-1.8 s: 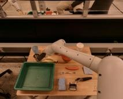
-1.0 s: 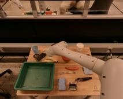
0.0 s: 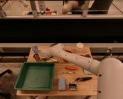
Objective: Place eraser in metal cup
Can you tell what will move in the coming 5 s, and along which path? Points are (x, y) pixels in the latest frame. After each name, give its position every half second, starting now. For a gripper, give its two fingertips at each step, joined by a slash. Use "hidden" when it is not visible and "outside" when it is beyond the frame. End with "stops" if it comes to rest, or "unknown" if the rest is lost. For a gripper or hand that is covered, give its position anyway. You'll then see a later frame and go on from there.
robot's right gripper: (39, 55)/(39, 54) (42, 55)/(41, 55) (46, 58)/(41, 52) (48, 60)/(41, 50) (48, 60)/(41, 50) (48, 58)/(42, 48) (48, 57)/(44, 49) (48, 57)/(45, 50) (49, 58)/(45, 51) (50, 58)/(46, 51) (50, 59)/(46, 52)

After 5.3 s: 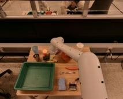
black eraser: (47, 58) (46, 58) (46, 58) (47, 59) (48, 57) (48, 56) (44, 56) (41, 56) (37, 56) (36, 56) (35, 55)
robot's right gripper: (50, 59)/(46, 53) (49, 58)/(47, 55) (49, 58)/(48, 56) (49, 57)/(49, 56) (50, 55)/(50, 55) (50, 54)/(50, 54) (46, 54)/(46, 53) (43, 54)/(43, 53) (39, 54)/(38, 54) (37, 54)/(36, 53) (36, 53)/(36, 53)

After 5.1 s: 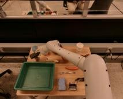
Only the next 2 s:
robot's right gripper: (36, 53)/(36, 53) (36, 55)/(34, 52) (38, 57)/(32, 49) (40, 57)/(32, 48) (40, 57)/(32, 48)

